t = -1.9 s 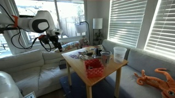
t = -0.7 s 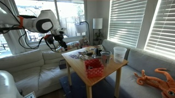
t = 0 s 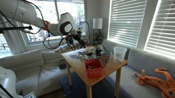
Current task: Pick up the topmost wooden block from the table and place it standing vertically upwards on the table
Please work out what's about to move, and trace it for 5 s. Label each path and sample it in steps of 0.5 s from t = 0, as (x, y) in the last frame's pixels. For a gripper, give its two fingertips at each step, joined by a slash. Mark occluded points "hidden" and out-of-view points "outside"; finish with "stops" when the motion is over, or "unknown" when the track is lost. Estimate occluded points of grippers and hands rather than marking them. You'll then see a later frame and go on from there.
wooden block: (89, 54) (89, 54) (89, 54) (89, 54) (89, 54) (89, 54) (89, 52) (85, 49) (79, 46) (75, 48) (72, 51)
gripper: (85, 48)/(81, 44) (89, 51)/(86, 48) (89, 52)/(86, 49) (90, 52)/(88, 50) (90, 53)/(89, 52) (89, 53)/(88, 53) (89, 54)/(88, 53) (84, 50)/(84, 49) (79, 47)/(79, 46) (72, 46)/(72, 45) (68, 51)/(68, 51)

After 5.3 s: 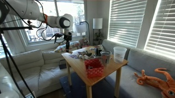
wooden block: (69, 52) (69, 50) (68, 48) (70, 47) (72, 48) (74, 49) (74, 49) (74, 51) (75, 51) stops
gripper: (68, 52)/(68, 52) (68, 51)/(68, 50) (68, 47)/(68, 46) (69, 47)/(69, 46) (70, 46)/(71, 45) (73, 49)/(74, 49) (73, 49)/(74, 49) (73, 51)/(74, 51) (74, 51)/(75, 50) stops

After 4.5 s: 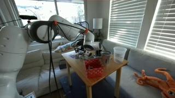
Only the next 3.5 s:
gripper: (75, 50)/(76, 50) (74, 51)/(75, 50) (74, 51)/(76, 50) (73, 51)/(77, 49) (71, 50)/(74, 47) (73, 47)/(75, 43) (72, 45)/(73, 43) (71, 45)/(71, 42)

